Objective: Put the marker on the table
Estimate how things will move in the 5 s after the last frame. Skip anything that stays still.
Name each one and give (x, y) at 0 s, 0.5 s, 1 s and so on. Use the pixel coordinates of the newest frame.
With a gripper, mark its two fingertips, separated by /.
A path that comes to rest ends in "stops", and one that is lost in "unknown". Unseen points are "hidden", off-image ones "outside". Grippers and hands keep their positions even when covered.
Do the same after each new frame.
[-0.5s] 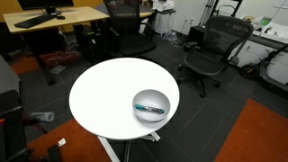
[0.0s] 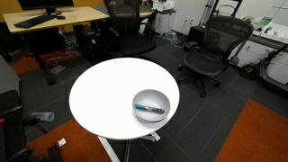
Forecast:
gripper: outside (13, 32)/(23, 14) (65, 49)/(71, 31) (94, 71)/(100, 53) (115, 82)/(120, 64) (130, 91)/(135, 75) (137, 98)/(141, 82) (144, 105)/(148, 90) (150, 110)/(152, 95) (153, 113)/(155, 99) (155, 117)/(156, 102)

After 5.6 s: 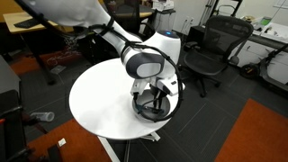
teal marker: (149, 109) (150, 105) (150, 90) (129, 88) (108, 87) (92, 86) (95, 90) (98, 94) (100, 98) (100, 101) (101, 103)
gripper: (156, 114)/(156, 109) (158, 109)/(158, 106) (158, 93)/(158, 90) (137, 83)/(137, 80) (111, 85)/(111, 82) (101, 86)/(101, 83) (101, 90)/(100, 87) (106, 95)/(105, 93) (109, 99)/(107, 94) (111, 96)/(107, 84) (113, 85)/(108, 73)

